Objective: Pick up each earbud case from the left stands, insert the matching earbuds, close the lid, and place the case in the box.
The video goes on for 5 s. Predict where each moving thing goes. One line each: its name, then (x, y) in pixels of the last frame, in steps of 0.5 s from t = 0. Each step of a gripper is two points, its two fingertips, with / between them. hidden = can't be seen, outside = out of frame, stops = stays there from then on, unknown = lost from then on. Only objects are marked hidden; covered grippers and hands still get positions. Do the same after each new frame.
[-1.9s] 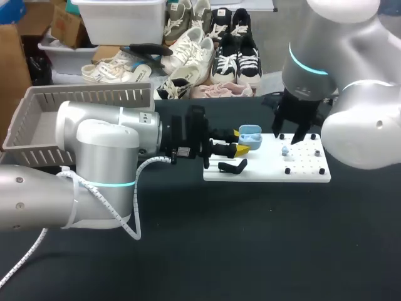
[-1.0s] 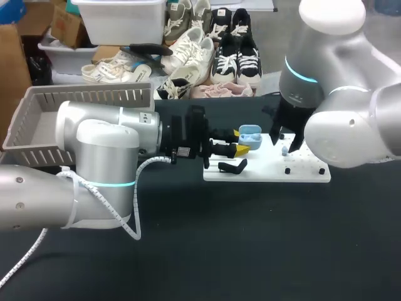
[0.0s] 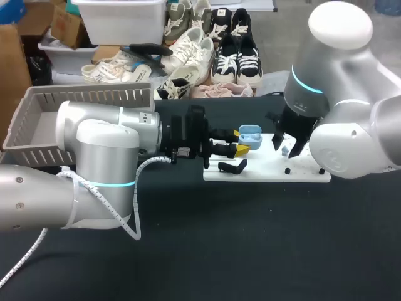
light blue earbud: (285, 151) (285, 151) (285, 151) (285, 151) (286, 149) (291, 139) (290, 131) (285, 134) (267, 133) (254, 133) (249, 134)
robot's right gripper: (280, 149)/(291, 155) (280, 149)/(290, 155) (280, 150)/(289, 154) (282, 151)/(287, 154) (283, 150)/(288, 153) (290, 142)/(296, 144) (287, 132)/(294, 133) (283, 137)/(289, 136) (263, 133)/(268, 132) (251, 132)/(257, 131) (245, 133)/(250, 132)

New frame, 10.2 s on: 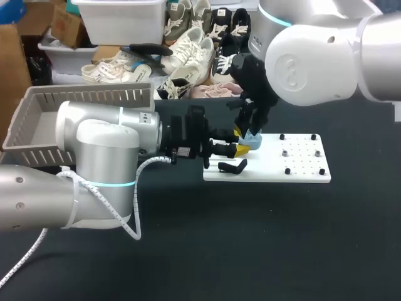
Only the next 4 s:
light blue earbud case: (250, 138) (250, 138) (250, 139) (250, 140) (250, 140) (199, 120) (148, 100) (122, 108) (131, 124)
robot's left gripper: (246, 140)/(248, 148) (246, 140)/(248, 148) (246, 140)/(248, 148) (246, 140)/(248, 148) (246, 140)/(248, 148) (213, 117)/(215, 126) (144, 100)/(147, 108) (115, 106)/(119, 114) (124, 108)/(129, 120)
robot's right gripper: (243, 136)/(252, 133) (246, 121)/(256, 118) (254, 119)/(264, 117) (252, 125)/(261, 124) (258, 123)/(268, 122) (296, 126)/(308, 127) (298, 138)/(309, 140) (294, 147)/(306, 150) (293, 148)/(305, 152)

